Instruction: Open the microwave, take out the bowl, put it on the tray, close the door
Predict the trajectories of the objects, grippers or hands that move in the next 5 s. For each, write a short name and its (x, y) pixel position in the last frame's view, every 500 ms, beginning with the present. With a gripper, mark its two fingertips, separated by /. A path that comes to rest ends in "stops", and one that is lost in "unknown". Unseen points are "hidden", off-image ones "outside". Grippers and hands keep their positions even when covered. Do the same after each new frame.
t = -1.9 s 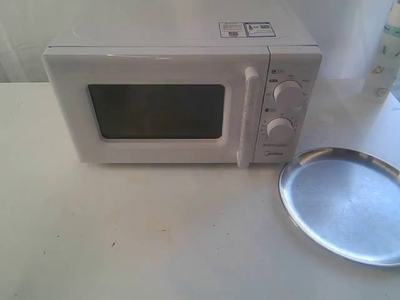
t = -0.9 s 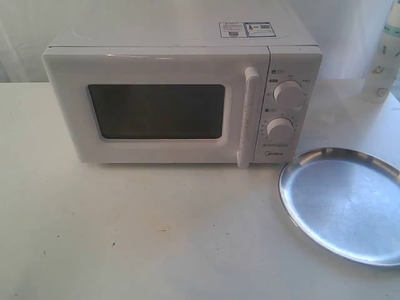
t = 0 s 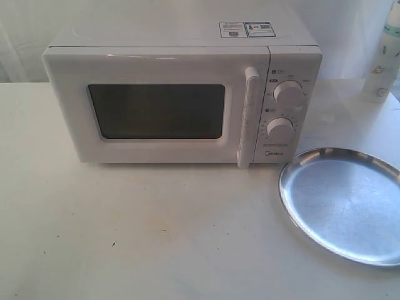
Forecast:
robot's right gripper: outside (280, 150)/(280, 150) (267, 162)/(267, 162) (266, 163)/(266, 163) (272, 132)/(272, 132) (270, 132)/(272, 129) (246, 129)/(259, 114) (230, 125)/(246, 107) (237, 117)/(243, 110) (235, 120)/(240, 113) (235, 122)/(240, 115)

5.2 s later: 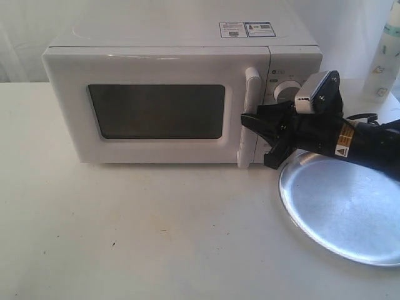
robot's right gripper: (235, 124)/(240, 116) (236, 127)/(241, 120) (238, 130)/(242, 123) (225, 162)/(225, 162) (253, 111)/(255, 108) (244, 112)/(265, 89) (237, 106)/(254, 91) (223, 102)/(234, 92) (221, 102)/(229, 94) stops

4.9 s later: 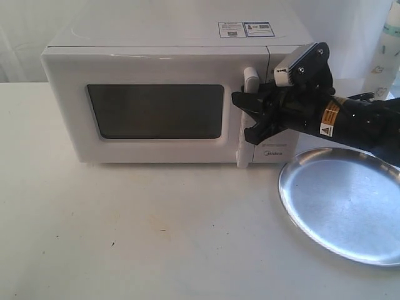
white microwave door: (156, 107) (152, 129) (152, 129) (154, 127) (155, 122) (156, 118) (116, 172) (39, 176) stops
cream bowl: hidden hidden hidden hidden hidden hidden (163, 106) (163, 106) (163, 106) (168, 100) (202, 132)
robot's right gripper: (221, 101)/(229, 93) (203, 148)/(206, 137) (206, 174)/(211, 144) (232, 180)/(243, 164) (308, 134)/(308, 134) (258, 68)/(258, 68) (202, 105)/(202, 105) (148, 141)/(156, 115) (148, 122)/(160, 99) (133, 119)/(135, 117) (153, 168)/(155, 165)

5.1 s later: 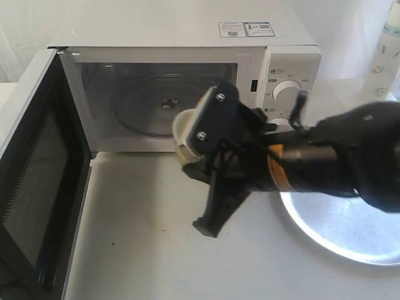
white microwave door: (39, 176) (39, 176) (39, 176) (39, 176) (39, 176) (53, 176) (117, 163) (157, 107) stops
cream bowl: (209, 139) (363, 149) (338, 149) (334, 164) (334, 164) hidden hidden (334, 164) (334, 164) hidden hidden
robot's right gripper: (181, 175)/(183, 172) (316, 173)/(319, 171) (304, 166)/(308, 164) (287, 162)/(307, 146) outside outside (82, 77)/(82, 77) (201, 65)/(201, 65) (239, 102)/(239, 102) (339, 84)/(339, 84) (270, 167)/(270, 167)

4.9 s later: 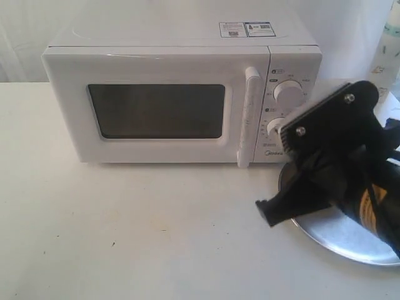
robot's right gripper: (283, 147)/(283, 147) (238, 227)/(238, 227) (237, 228)/(237, 228) outside outside outside outside outside outside outside outside

